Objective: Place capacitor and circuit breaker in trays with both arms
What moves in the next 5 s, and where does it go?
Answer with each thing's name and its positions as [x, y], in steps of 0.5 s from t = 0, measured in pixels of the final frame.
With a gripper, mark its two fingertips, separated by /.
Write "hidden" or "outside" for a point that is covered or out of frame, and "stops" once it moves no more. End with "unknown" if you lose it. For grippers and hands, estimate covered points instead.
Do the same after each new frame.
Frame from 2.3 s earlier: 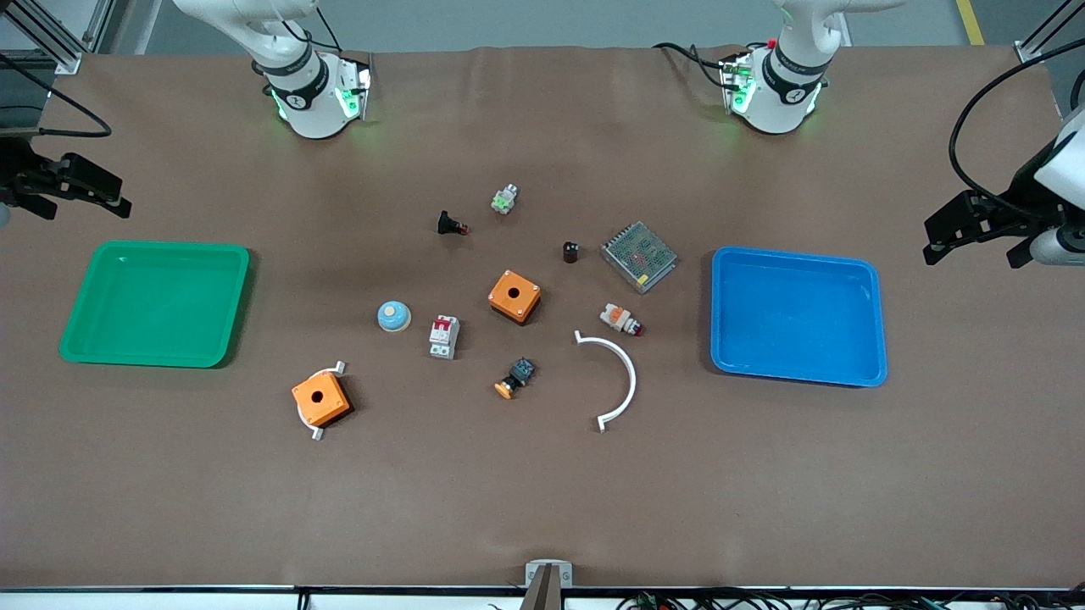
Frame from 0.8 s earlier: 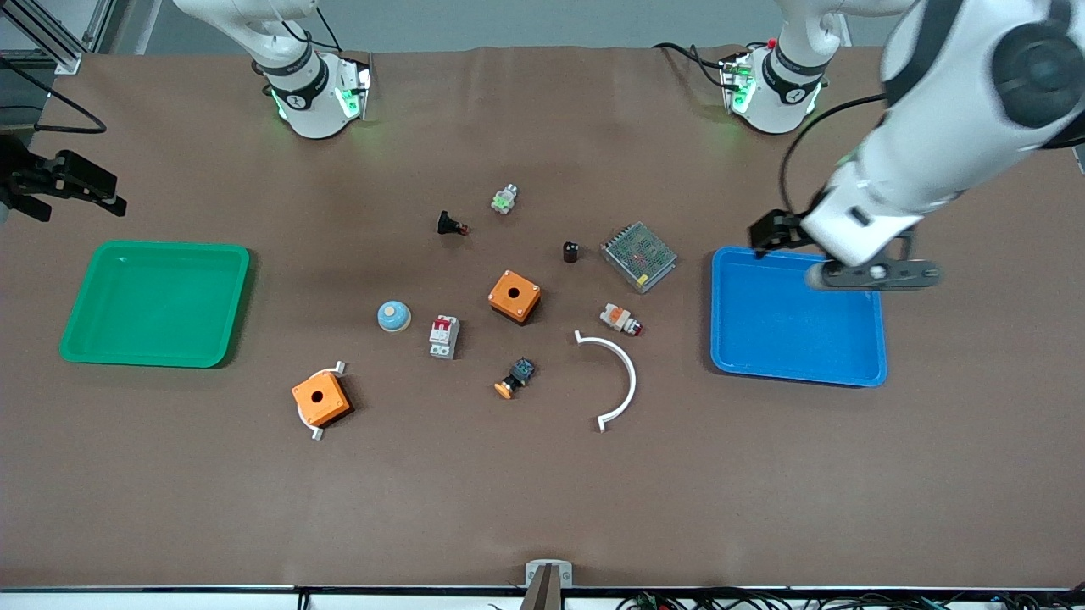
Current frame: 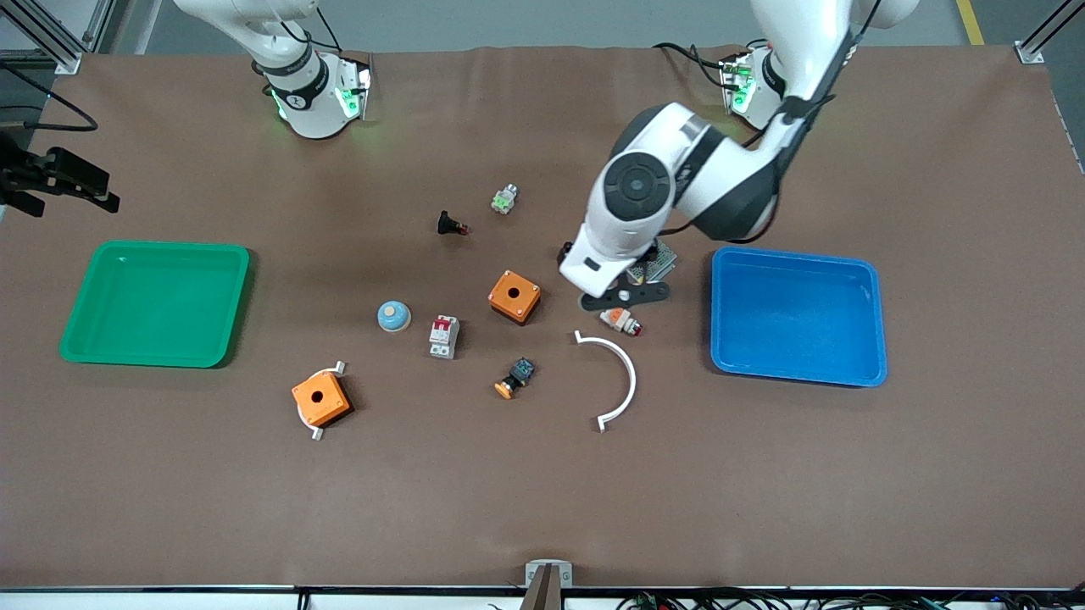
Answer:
small black cylindrical capacitor: [570, 252] hidden hidden hidden hidden hidden hidden hidden hidden hidden [727, 307]
white circuit breaker with red switches: [444, 336] [444, 336] [444, 336] [444, 336] [444, 336] [444, 336] [444, 336] [444, 336] [415, 342] [329, 337] [210, 310]
robot's left gripper: [577, 272]/[629, 264] [546, 264]/[593, 258] [547, 261]/[591, 256] [548, 258]/[590, 253] [550, 256]/[592, 252] [548, 250]/[580, 245] [553, 254]/[581, 249] [560, 254]/[575, 251] [561, 256]/[576, 253] [585, 279]/[602, 275] [674, 303]/[693, 301]
robot's right gripper: [46, 211]/[115, 207] [50, 225]/[118, 222] [97, 276]/[157, 273] [198, 305]/[254, 310] [321, 323]/[370, 334] [395, 332]/[440, 342] [412, 331]/[455, 340] [427, 333]/[462, 339] [428, 335]/[446, 338] [326, 336]/[346, 342] [210, 302]/[231, 305]

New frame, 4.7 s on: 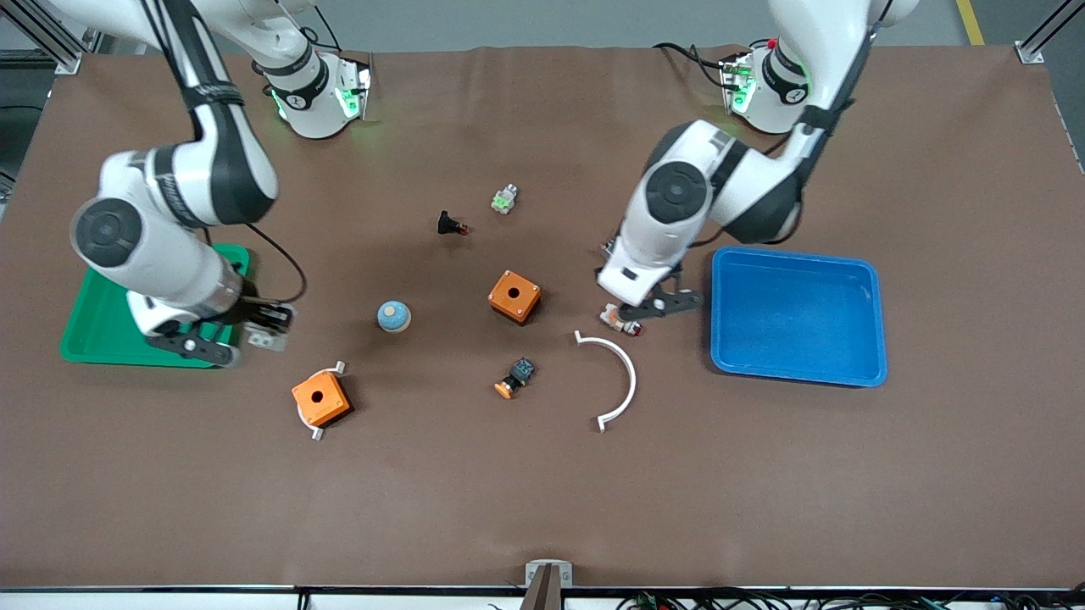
small black cylindrical capacitor: hidden [728, 307] [786, 317] stops
white circuit breaker with red switches: [266, 329] [162, 293] [138, 285] [148, 287] [158, 293] stops
robot's left gripper: [618, 290]/[636, 287] [728, 312]/[747, 311] [797, 320]/[815, 320] [797, 329]/[815, 329] [788, 325]/[805, 325] [784, 324]/[801, 324] [777, 324]/[813, 325] [802, 308]/[852, 309] [878, 269]/[939, 267] [926, 246]/[996, 243] [940, 243]/[1015, 240]
robot's right gripper: [267, 323]/[288, 328] [158, 291]/[179, 293] [121, 280]/[141, 281] [145, 286]/[163, 286] [151, 293]/[171, 293] [113, 305]/[158, 302] [113, 311]/[164, 310] [140, 286]/[196, 284] [111, 272]/[172, 269] [105, 273]/[166, 270] [83, 275]/[149, 271]

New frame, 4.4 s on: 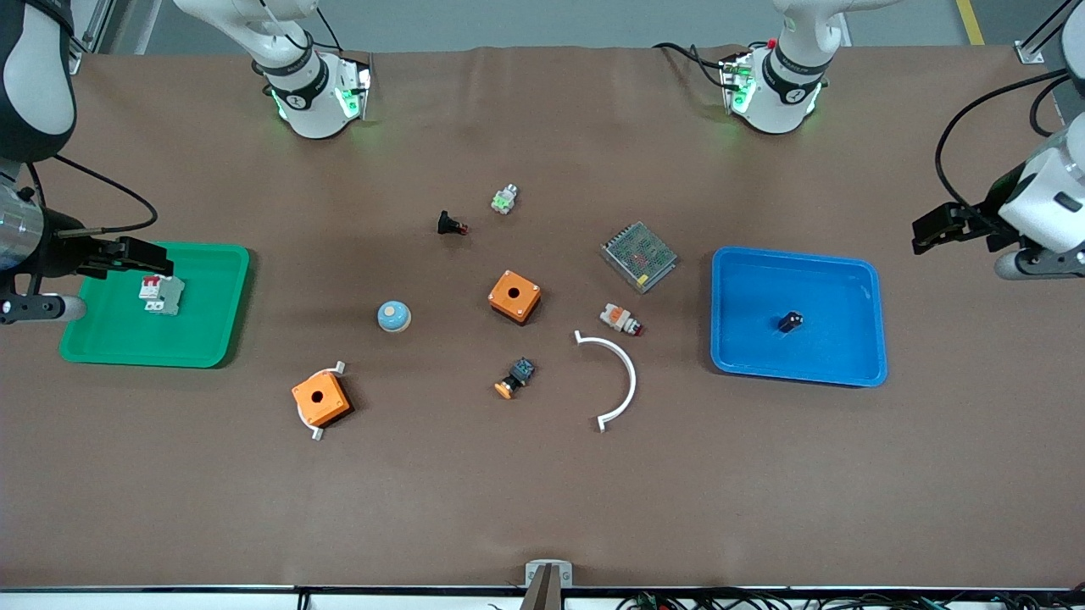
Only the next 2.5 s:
robot's left gripper: [917, 249]/[986, 246] [938, 243]/[1013, 240] stops
robot's right gripper: [108, 272]/[169, 269] [83, 276]/[149, 272] [98, 267]/[163, 262] [80, 250]/[148, 245] [70, 227]/[139, 222] [72, 222]/[140, 217]

